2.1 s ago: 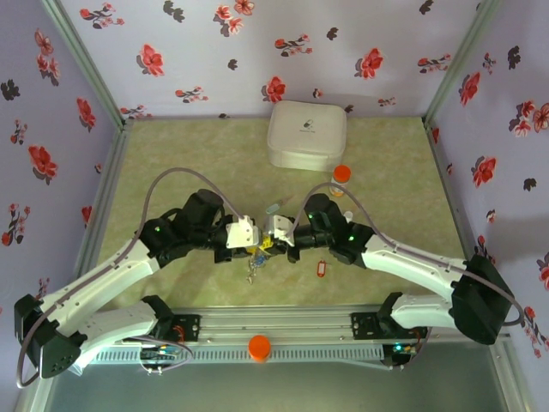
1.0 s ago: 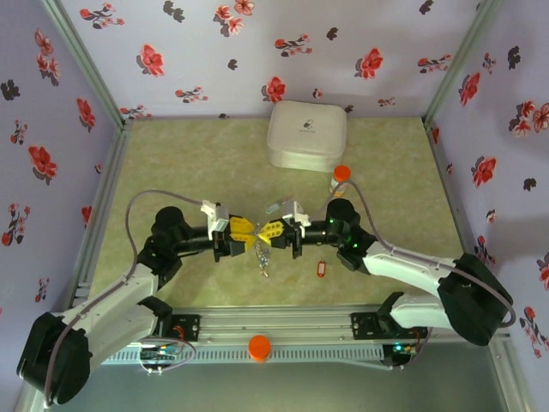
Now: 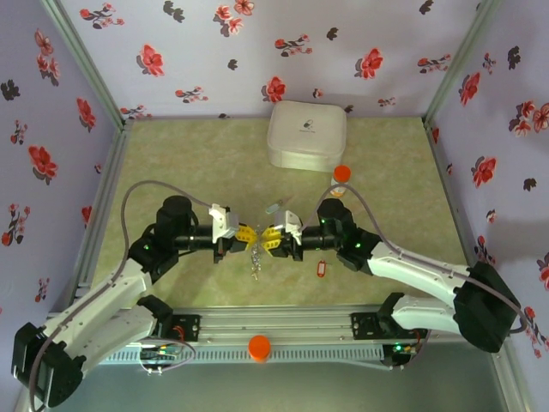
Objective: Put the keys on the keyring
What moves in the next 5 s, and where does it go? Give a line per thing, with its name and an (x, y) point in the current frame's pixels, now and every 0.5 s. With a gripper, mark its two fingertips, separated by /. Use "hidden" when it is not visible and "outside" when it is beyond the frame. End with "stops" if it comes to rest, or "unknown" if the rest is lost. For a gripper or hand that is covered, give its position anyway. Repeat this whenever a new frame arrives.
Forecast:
metal keyring plate with small rings: (256, 250) (258, 256) (260, 257) (261, 251) (258, 252) (260, 252) (259, 247) (258, 238) stops
key with blue tag: (257, 257) (251, 265) (252, 263) (258, 259) (250, 262) (252, 260) (255, 261) (250, 248) (246, 243) stops
key with yellow tag: (256, 276) (264, 279) (266, 280) (264, 276) (262, 276) (267, 275) (266, 270) (266, 257) (266, 249) stops
robot's left gripper: (257, 238)/(257, 238) (258, 244)/(258, 244) (257, 236)/(258, 248) (258, 235)/(259, 243) (257, 234)/(259, 240) (258, 234)/(259, 240) (256, 235)/(256, 235) (253, 218)/(253, 218) stops
robot's right gripper: (262, 245)/(262, 239) (262, 247)/(262, 244) (261, 246)/(261, 245) (261, 240)/(261, 240) (262, 241)/(262, 241) (262, 241)/(262, 241) (266, 240)/(268, 230) (307, 238)/(316, 237) (318, 257)/(329, 257) (321, 258)/(326, 258) (323, 260)/(324, 260)

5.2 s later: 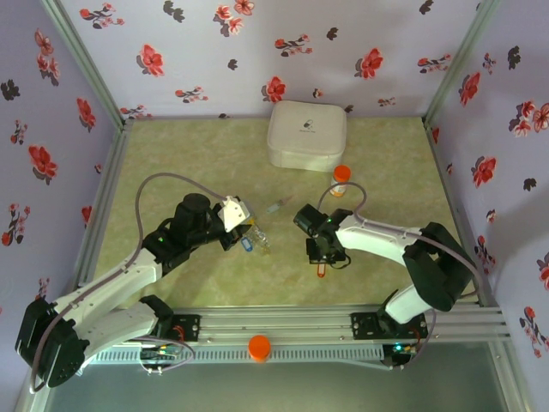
metal keyring plate with small rings: (257, 234) (258, 235) (259, 235) (261, 242) (264, 248) (266, 251) (267, 252) (266, 251) (267, 252) (268, 252) (268, 247)
key with blue tag: (246, 243) (246, 243) (246, 243) (249, 246) (251, 249) (251, 251) (251, 251) (251, 251) (257, 255) (264, 258) (266, 255)
key with red tag: (322, 266) (322, 267) hidden (280, 247) (277, 246) (273, 244) stops
key with yellow tag: (266, 249) (267, 249) (267, 249) (269, 257) (272, 265) (273, 270) stops
robot's left gripper: (253, 219)/(253, 219) (254, 219)/(254, 219) (253, 219)/(253, 219) (257, 225)/(257, 225) (264, 237)/(264, 237) (266, 239)/(266, 239) (266, 239)/(266, 239) (265, 238)/(265, 238) (263, 239)/(263, 239) (267, 241)/(267, 241) (269, 240)/(269, 240)
robot's right gripper: (320, 259)/(324, 259) (322, 260)/(324, 260) (322, 258)/(322, 258) (288, 245)/(288, 245) (279, 235)/(279, 235) (274, 241)/(274, 241) (272, 239)/(272, 239) (273, 238)/(273, 238) (270, 238)/(275, 234) (278, 245)/(281, 235) (271, 240)/(271, 240)

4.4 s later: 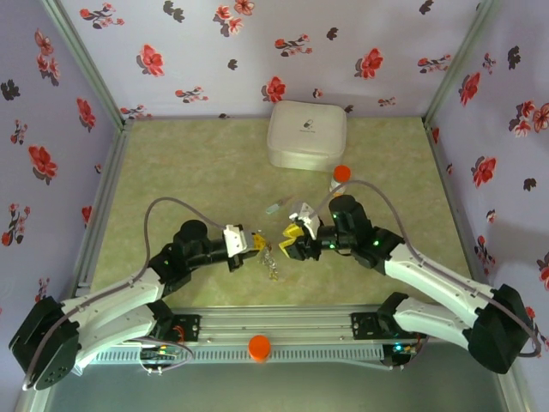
robot's right gripper: (281, 245)/(285, 234) (271, 241)/(271, 239) (269, 235)/(269, 234) (268, 243)/(268, 243) (268, 241)/(268, 241) (267, 242)/(267, 242) (271, 241)/(272, 232) (269, 242)/(269, 238) (269, 241)/(269, 241) (269, 245)/(269, 245) (275, 244)/(277, 233)

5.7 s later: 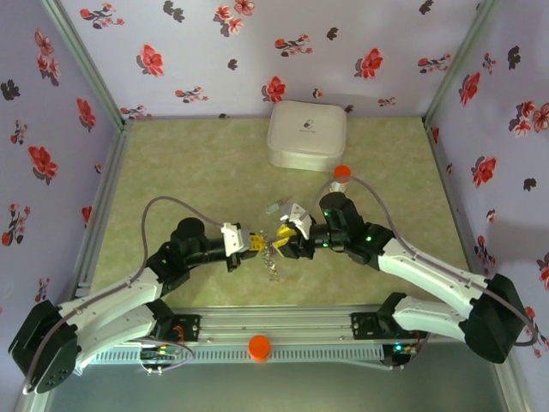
key with yellow tag: (274, 277) (276, 276) (268, 277) (268, 277) (269, 277) (266, 276) (263, 276) (264, 275) (267, 274) stops
robot's right gripper: (275, 245)/(277, 235) (274, 244)/(274, 243) (274, 243)/(274, 243) (272, 247)/(274, 237) (271, 244)/(271, 244) (270, 248)/(270, 248) (270, 248)/(270, 246) (280, 253)/(284, 242) (281, 248)/(285, 238) (275, 239)/(277, 234) (277, 240)/(277, 238)

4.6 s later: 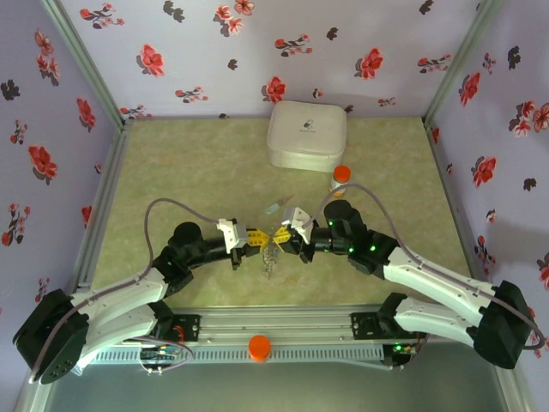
key with blue tag: (274, 254) (270, 253) (269, 257) (270, 258) (269, 259) (269, 261) (270, 263) (269, 257) (255, 259) (262, 259) (271, 260)
key with yellow tag: (269, 274) (271, 276) (269, 276) (265, 276) (267, 277) (272, 281) (276, 279) (277, 276) (267, 276) (256, 272) (269, 272)
robot's right gripper: (275, 239)/(276, 237) (277, 240)/(277, 239) (276, 242)/(276, 242) (274, 243)/(276, 235) (276, 243)/(276, 243) (273, 247)/(273, 247) (279, 247)/(281, 239) (277, 244)/(277, 244) (271, 247)/(273, 239) (275, 256)/(277, 245) (274, 247)/(276, 238)

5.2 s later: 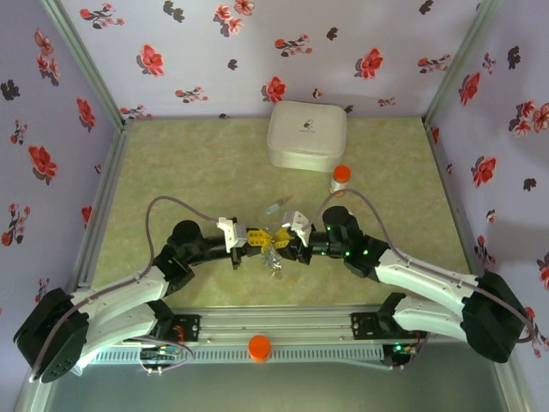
metal keyring plate with small rings: (269, 250) (272, 247) (272, 239) (227, 218) (244, 240) (258, 254) stops
key with blue tag: (274, 260) (281, 252) (285, 246) (229, 226) (222, 219) (238, 226) stops
key with red tag: (274, 243) (276, 240) (278, 238) hidden hidden hidden hidden (293, 274) stops
key with yellow tag: (276, 272) (279, 270) (280, 264) (219, 241) (229, 262) (245, 280) stops
robot's left gripper: (272, 239)/(272, 239) (271, 240)/(271, 240) (251, 215)/(264, 243) (142, 193)/(175, 189) (163, 210)/(194, 203) (175, 212)/(206, 205) (181, 206)/(213, 200) (192, 199)/(223, 197) stops
robot's right gripper: (273, 245)/(275, 238) (277, 239)/(277, 239) (274, 228)/(274, 228) (228, 205)/(228, 205) (274, 255)/(274, 255) (289, 268)/(290, 267) (295, 276)/(300, 267) (276, 225)/(282, 225) (276, 233)/(284, 235) (278, 240)/(283, 241) (276, 242)/(277, 242)

